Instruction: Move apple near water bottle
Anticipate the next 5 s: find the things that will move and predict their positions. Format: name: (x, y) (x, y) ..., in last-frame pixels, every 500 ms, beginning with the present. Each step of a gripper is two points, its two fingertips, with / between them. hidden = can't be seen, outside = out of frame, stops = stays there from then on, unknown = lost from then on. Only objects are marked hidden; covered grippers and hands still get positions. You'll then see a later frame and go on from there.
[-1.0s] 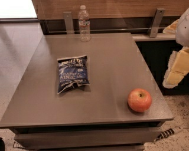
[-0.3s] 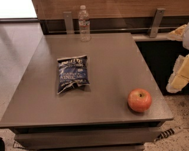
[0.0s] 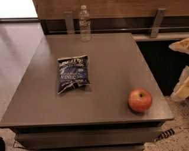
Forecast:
robot gripper: (170, 46)/(173, 98) (165, 57)/(168, 108) (156, 62)/(157, 113) (151, 65)/(149, 115) (150, 69)/(148, 118) (147, 73)/(145, 122) (144, 77)/(143, 125) (140, 83)/(140, 125) (135, 91)/(133, 114) (134, 92)/(133, 115) (138, 88)/(137, 110)

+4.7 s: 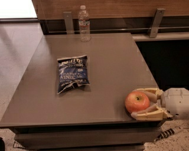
red apple: (137, 103) (144, 96) (151, 90) (153, 71) (154, 51) (146, 43) (139, 33) (136, 32) (129, 30) (120, 29) (110, 35)
robot gripper: (134, 92)/(132, 115) (141, 86)/(139, 107) (148, 80)/(146, 100) (150, 63)/(146, 78) (152, 45)/(146, 57) (143, 39)/(137, 48) (136, 29)/(130, 37) (133, 28)/(128, 37) (127, 26)/(121, 34) (117, 26)/(112, 34) (107, 31)/(103, 38)

